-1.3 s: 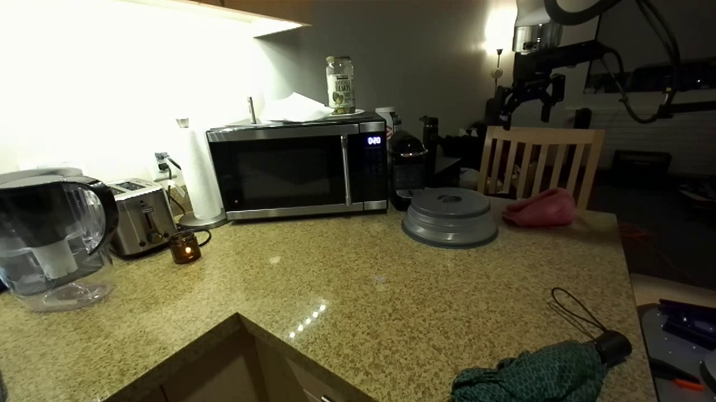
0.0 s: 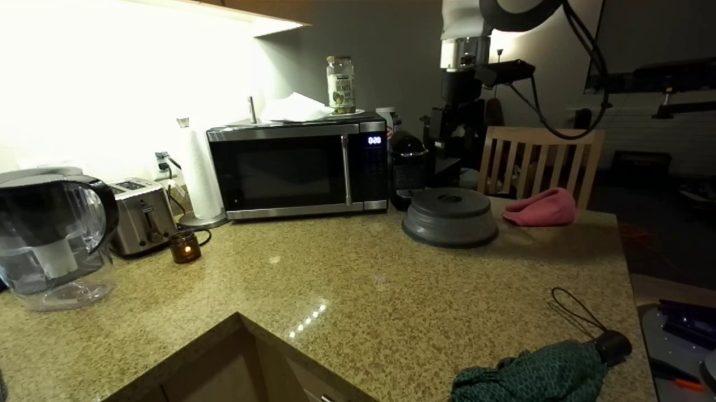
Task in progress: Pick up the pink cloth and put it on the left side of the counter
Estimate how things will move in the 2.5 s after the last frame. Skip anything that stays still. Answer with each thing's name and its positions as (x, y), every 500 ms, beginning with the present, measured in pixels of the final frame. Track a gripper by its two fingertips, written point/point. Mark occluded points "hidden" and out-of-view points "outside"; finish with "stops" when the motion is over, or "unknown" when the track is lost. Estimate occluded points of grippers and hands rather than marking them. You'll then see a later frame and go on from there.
gripper: (467, 148)/(443, 158) (438, 162)/(424, 172) (430, 171)/(424, 182) (426, 163)/(418, 172) (422, 155)/(413, 164) unknown

